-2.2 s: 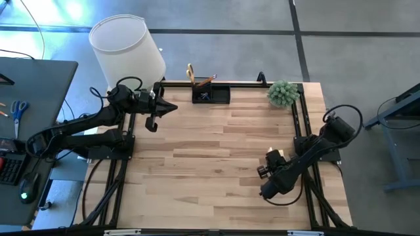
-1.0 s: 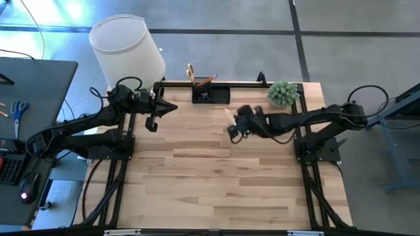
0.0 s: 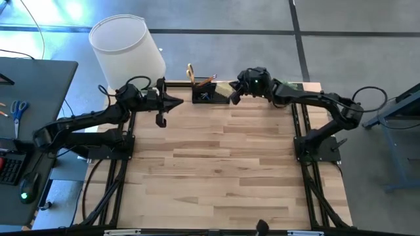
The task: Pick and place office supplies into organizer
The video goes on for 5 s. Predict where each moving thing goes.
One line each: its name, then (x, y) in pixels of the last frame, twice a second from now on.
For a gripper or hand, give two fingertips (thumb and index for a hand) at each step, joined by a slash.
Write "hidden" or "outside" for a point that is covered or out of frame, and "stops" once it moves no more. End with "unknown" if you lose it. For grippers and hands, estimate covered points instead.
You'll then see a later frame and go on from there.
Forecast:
robot's left gripper: (184, 101)/(184, 101) (184, 99)/(184, 99) (184, 98)/(184, 98) (184, 99)/(184, 99) (184, 99)/(184, 99) (184, 99)/(184, 99) (184, 99)/(184, 99) (184, 100)/(184, 100) (184, 100)/(184, 100) (184, 105)/(184, 105) (176, 115)/(176, 115)
robot's right gripper: (229, 85)/(229, 85) (226, 85)/(226, 85) (223, 91)/(223, 91) (224, 92)/(224, 92) (223, 93)/(223, 93) (222, 89)/(222, 89) (222, 92)/(224, 89) (217, 104)/(220, 99) (219, 104)/(221, 101) (217, 106)/(218, 105) (234, 111)/(234, 111)

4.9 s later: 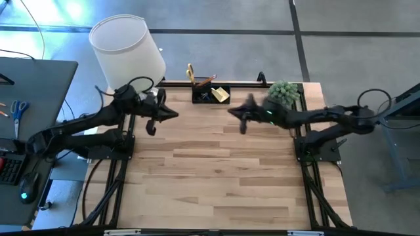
robot's left gripper: (179, 114)/(179, 114) (159, 118)/(159, 118) (164, 124)/(164, 124) (165, 133)/(165, 133) (163, 131)/(163, 131) (165, 137)/(165, 137) (165, 140)/(165, 140) stops
robot's right gripper: (226, 111)/(226, 111) (249, 116)/(249, 116) (252, 119)/(252, 119) (254, 119)/(254, 119) (260, 121)/(260, 121) (262, 126)/(262, 126) stops

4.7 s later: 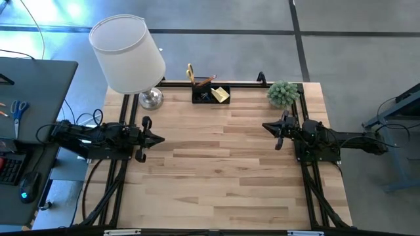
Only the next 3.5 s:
human hand: outside outside outside (1, 208)/(11, 192) (5, 201)/(16, 185) (12, 191)/(23, 177) stops

